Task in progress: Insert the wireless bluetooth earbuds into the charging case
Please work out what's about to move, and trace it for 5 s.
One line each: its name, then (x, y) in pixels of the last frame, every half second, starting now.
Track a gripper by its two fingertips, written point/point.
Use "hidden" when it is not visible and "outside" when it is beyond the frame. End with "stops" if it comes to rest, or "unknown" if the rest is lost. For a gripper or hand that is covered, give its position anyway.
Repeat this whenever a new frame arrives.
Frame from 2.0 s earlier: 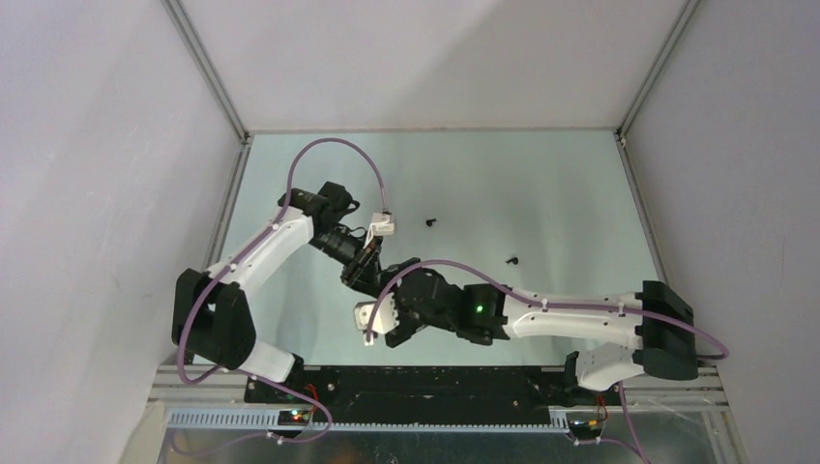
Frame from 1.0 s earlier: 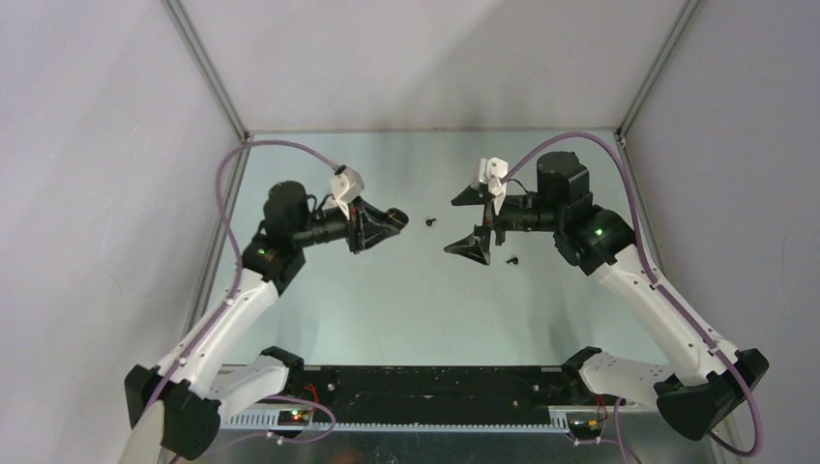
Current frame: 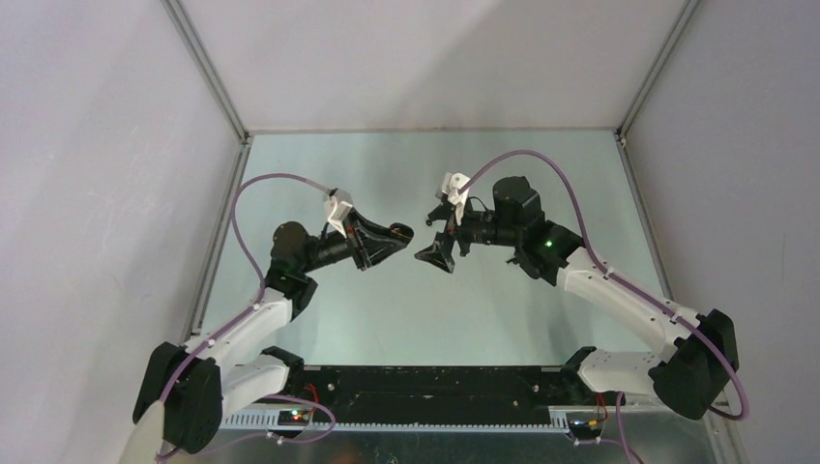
black charging case: (401, 233) (406, 255) (406, 258) stops
robot's left gripper: (403, 236)/(406, 242) (409, 259)/(410, 266) (410, 263)/(411, 270) stops
robot's right gripper: (415, 254)/(427, 217) (411, 251)/(424, 214) (404, 266)/(415, 228) (413, 254)/(427, 216) (421, 249)/(434, 211) (466, 217)/(486, 186) (518, 230)/(538, 220) (520, 250)/(533, 248) (514, 256)/(524, 255) (511, 258)/(518, 256) (513, 259)/(518, 258)

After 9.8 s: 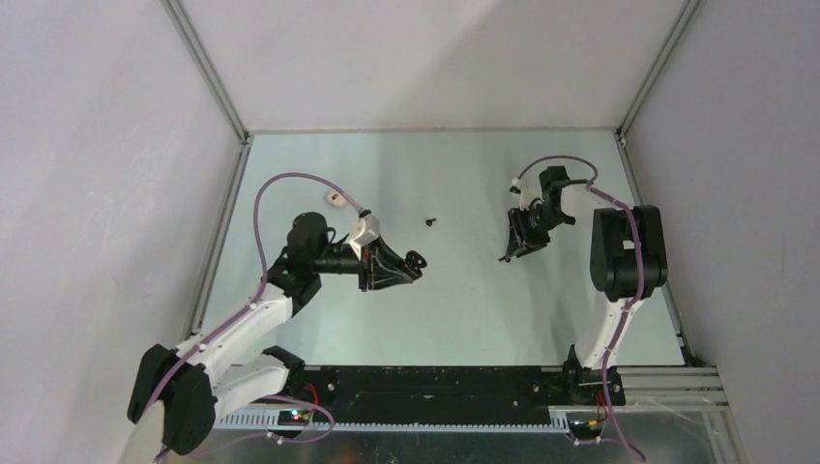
black charging case: (414, 263) (415, 264) (415, 264) (415, 265) (415, 265) (416, 266) (417, 264) (417, 249) (403, 227) hidden hidden
black earbud: (505, 259) (505, 259) (505, 259) (505, 259) (504, 259) (501, 247) (500, 237) hidden hidden hidden hidden
robot's left gripper: (413, 270)/(413, 279) (414, 272)/(414, 280) (413, 272)/(414, 280) (413, 273)/(414, 281) (413, 273)/(414, 281) (413, 274)/(414, 282) (415, 272)/(415, 280) (420, 261)/(421, 268) (407, 232)/(409, 240) (398, 227)/(401, 236) (394, 224)/(397, 234)
robot's right gripper: (507, 255)/(516, 255) (503, 255)/(511, 255) (503, 256)/(511, 255) (505, 257)/(512, 256) (504, 258)/(510, 257) (505, 258)/(508, 257) (494, 217)/(497, 214) (458, 220)/(461, 214) (416, 197)/(419, 189) (401, 213)/(403, 205) (392, 219)/(394, 212)

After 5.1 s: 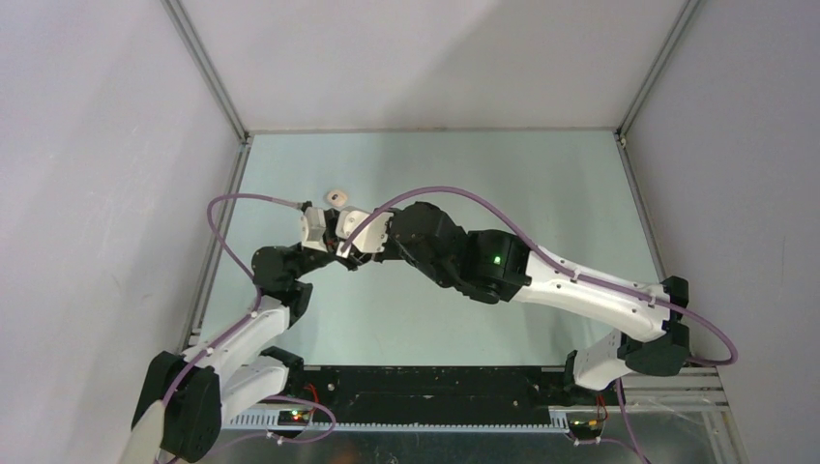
robot's right gripper: (391, 219)/(394, 211) (388, 216)/(390, 209) (384, 218)/(387, 211) (380, 224)/(385, 211) (380, 227)/(387, 207) (381, 251)/(387, 222) (417, 197)/(427, 178) (431, 184)/(442, 166) (435, 191)/(447, 180) (433, 208)/(443, 199) (434, 217)/(444, 209)

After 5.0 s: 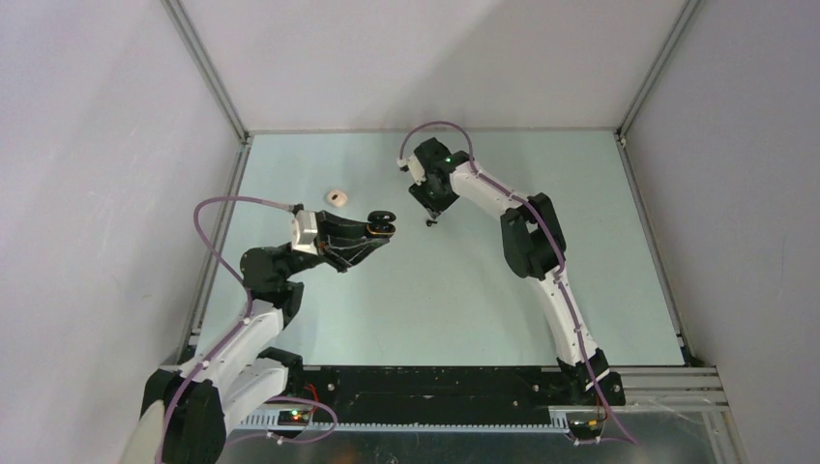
robot's right gripper: (434, 217)/(444, 208) (424, 242)/(431, 233) (430, 229)/(437, 220) (431, 217)/(436, 206) (426, 226)/(430, 215) (426, 229)/(429, 219) (425, 230)/(428, 220) (426, 230)/(428, 223) (424, 229)/(426, 225) (424, 225)/(425, 222) (441, 211)/(443, 209)

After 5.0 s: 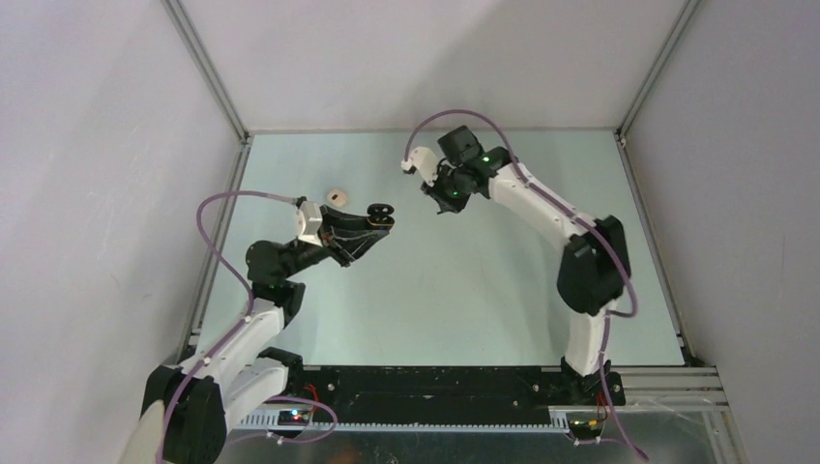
black charging case: (381, 215) (383, 215) (389, 222) (391, 225) hidden (392, 227) stops
black earbud: (386, 219) (388, 220) hidden hidden hidden (396, 233) stops
black earbud: (441, 211) (448, 198) hidden hidden (468, 300) (482, 295) (483, 295) hidden hidden (478, 273) (478, 273)
robot's left gripper: (383, 220)/(387, 228) (386, 222)/(389, 229) (392, 228)/(395, 235) (395, 232)/(398, 239) stops
robot's right gripper: (443, 208)/(445, 205) (458, 182)/(459, 178) (425, 212)/(425, 208) (407, 220)/(407, 217) (420, 212)/(420, 209) (487, 245)/(490, 236) (493, 295)/(496, 276) (487, 303)/(489, 283) (486, 285)/(492, 262) (485, 264)/(492, 242) (483, 243)/(490, 224)

